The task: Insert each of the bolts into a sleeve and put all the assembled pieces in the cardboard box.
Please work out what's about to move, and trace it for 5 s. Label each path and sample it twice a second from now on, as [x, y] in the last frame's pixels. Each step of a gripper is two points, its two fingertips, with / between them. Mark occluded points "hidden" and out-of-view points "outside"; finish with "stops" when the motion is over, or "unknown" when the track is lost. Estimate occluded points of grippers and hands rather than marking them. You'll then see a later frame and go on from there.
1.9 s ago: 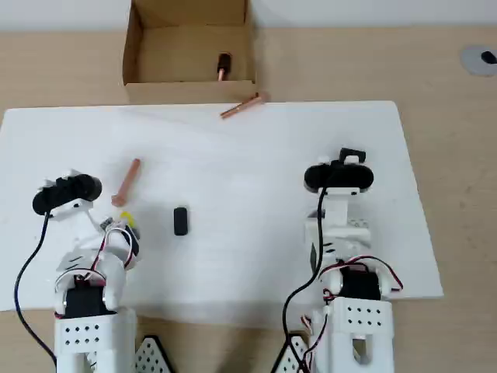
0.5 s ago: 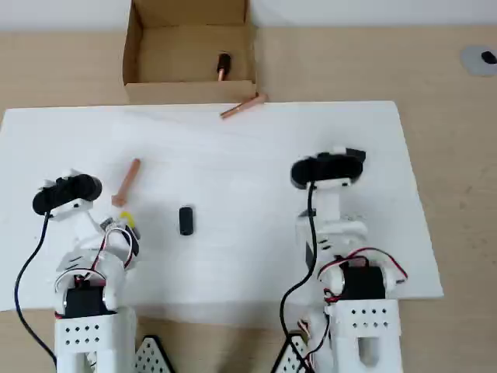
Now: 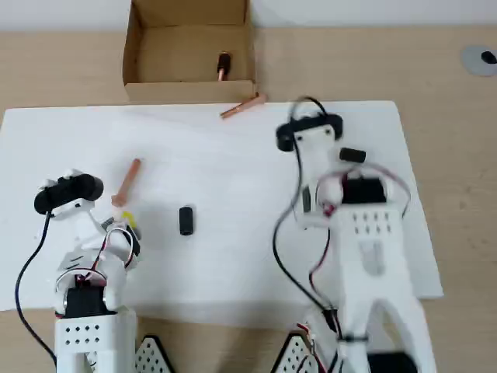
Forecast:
copper-coloured bolt: [127, 183] [127, 183] [127, 183] [127, 183] [127, 183] [127, 183] [127, 183] [127, 183] [128, 183] [137, 183] [141, 183]
black sleeve: [353, 155] hidden hidden [353, 155] [353, 155] [352, 160] [350, 166] [349, 172] [346, 183] hidden hidden
black sleeve: [186, 221] [186, 221] [186, 221] [186, 221] [186, 221] [186, 221] [186, 221] [186, 221] [187, 220] [194, 217] [196, 215]
thin white paper sheet: [258, 218] [258, 218] [258, 218] [258, 218] [258, 218] [258, 218] [258, 218] [258, 218] [258, 218] [263, 213] [265, 210]
left gripper: [116, 216]/[123, 212] [118, 216]/[126, 212] [106, 214]/[115, 211] [89, 184]/[97, 178] [88, 180]/[94, 172] stops
right gripper: [316, 174]/[325, 172] [293, 180]/[306, 167] [286, 170]/[313, 146] [354, 177]/[367, 146] [354, 176]/[363, 145] [353, 177]/[361, 148] [352, 179]/[360, 151] [351, 181]/[359, 154] [351, 179]/[359, 156] [360, 169]/[370, 149] [352, 173]/[362, 152]

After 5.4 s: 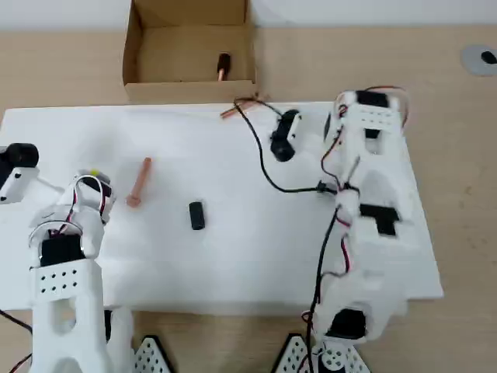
copper-coloured bolt: [140, 183] [142, 183] [148, 183] [159, 181] [167, 180] stops
black sleeve: [330, 189] [328, 173] [327, 166] hidden [331, 159] hidden [328, 168] [328, 168] [323, 177] stops
black sleeve: [196, 215] [207, 209] [218, 203] [225, 199] stops
right gripper: [332, 186]/[341, 162] [329, 180]/[338, 158] [329, 175]/[339, 154] [333, 170]/[342, 151] [331, 172]/[340, 151] [325, 170]/[335, 146] [325, 164]/[334, 142] [329, 178]/[337, 155] [329, 184]/[337, 165] [327, 184]/[334, 168] [325, 186]/[332, 170]

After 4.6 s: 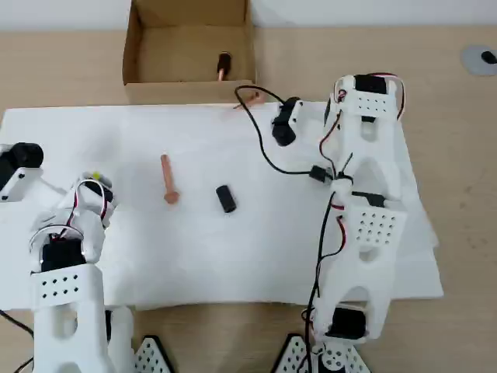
black sleeve: [322, 176] [320, 178] [316, 181] [312, 183] [311, 183] [315, 180] hidden hidden hidden hidden hidden
left gripper: [87, 178]/[94, 172] [87, 178]/[94, 172] [87, 178]/[94, 172] [88, 178]/[95, 172] [88, 178]/[95, 172] [87, 173]/[94, 168] [97, 166]/[108, 163] [125, 166]/[143, 165] [153, 166]/[177, 168] [158, 170]/[188, 167] [148, 176]/[174, 165]
right gripper: [327, 184]/[334, 169] [325, 186]/[332, 171] [320, 189]/[326, 173] [315, 191]/[320, 176] [314, 191]/[319, 175] [321, 169]/[328, 155] [333, 146]/[343, 133] [348, 156]/[358, 143] [362, 166]/[373, 153] [368, 172]/[379, 159] [368, 173]/[379, 159]

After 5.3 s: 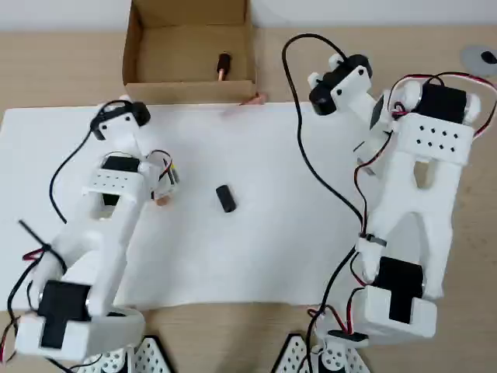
copper-coloured bolt: [163, 181] [164, 181] [151, 154] [143, 193] [139, 210] [138, 211] [138, 211] [137, 205] [135, 197] [132, 188] [137, 195]
left gripper: [146, 180]/[171, 167] [151, 190]/[172, 184] [145, 165]/[158, 164] [136, 193]/[140, 204] [127, 201]/[139, 215] [108, 211]/[125, 183] [109, 225]/[119, 181] [115, 218]/[122, 188] [113, 201]/[120, 180] [111, 184]/[119, 173] [114, 182]/[127, 170]
right gripper: [368, 173]/[379, 159] [370, 173]/[381, 160] [370, 173]/[381, 160] [370, 173]/[381, 160] [370, 173]/[381, 160] [369, 176]/[380, 163] [368, 178]/[379, 165] [370, 179]/[381, 165] [373, 180]/[384, 167] [377, 181]/[388, 168] [377, 182]/[388, 169]

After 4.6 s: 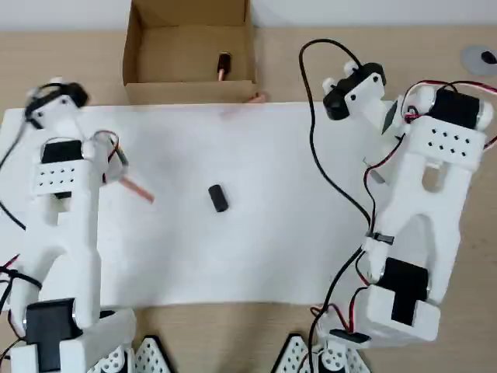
copper-coloured bolt: [132, 186] [138, 198] [144, 209] [144, 214] [137, 217] [136, 218] [132, 222] [122, 224] [112, 225] [107, 227] [106, 228]
black sleeve: [218, 198] [218, 198] [218, 198] [217, 198] [214, 198] [207, 201] stops
thin white paper sheet: [262, 202] [262, 202] [262, 202] [262, 202] [257, 200] [253, 200] stops
left gripper: [111, 180]/[119, 171] [115, 182]/[129, 170] [118, 184]/[140, 169] [120, 197]/[140, 172] [120, 209]/[137, 197] [120, 211]/[137, 200] [116, 220]/[144, 180] [112, 218]/[140, 178] [109, 216]/[135, 175] [101, 216]/[122, 177] [90, 217]/[103, 181]
right gripper: [377, 181]/[388, 168] [377, 182]/[388, 169] [377, 183]/[388, 170] [377, 183]/[388, 170] [377, 183]/[388, 170] [377, 183]/[388, 170] [381, 187]/[391, 174] [384, 188]/[395, 175] [387, 189]/[398, 175] [389, 190]/[400, 177] [390, 191]/[401, 178]

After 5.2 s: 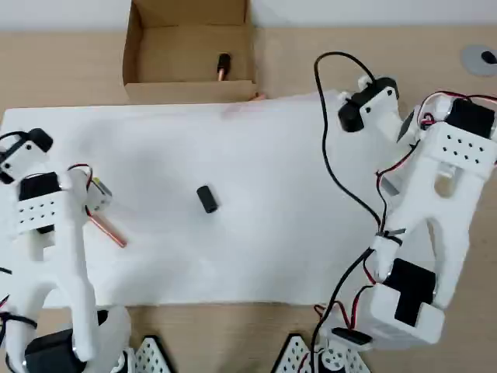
copper-coloured bolt: [106, 228] [106, 228] [106, 228] [105, 229] [96, 223] [80, 186] [85, 149] [116, 148] [145, 147] [164, 156] [171, 161]
left gripper: [85, 217]/[96, 183] [85, 220]/[96, 185] [84, 224]/[92, 190] [84, 229]/[93, 205] [81, 223]/[92, 212] [68, 184]/[79, 175] [73, 145]/[88, 137] [99, 143]/[118, 135] [125, 140]/[146, 133] [144, 148]/[165, 141] [151, 154]/[172, 147]
right gripper: [391, 192]/[401, 179] [378, 192]/[389, 179] [371, 192]/[382, 178] [371, 191]/[382, 178] [371, 191]/[382, 178] [347, 165]/[358, 152] [312, 139]/[326, 126] [283, 162]/[299, 152] [230, 187]/[247, 177] [194, 209]/[210, 196] [189, 212]/[205, 198]

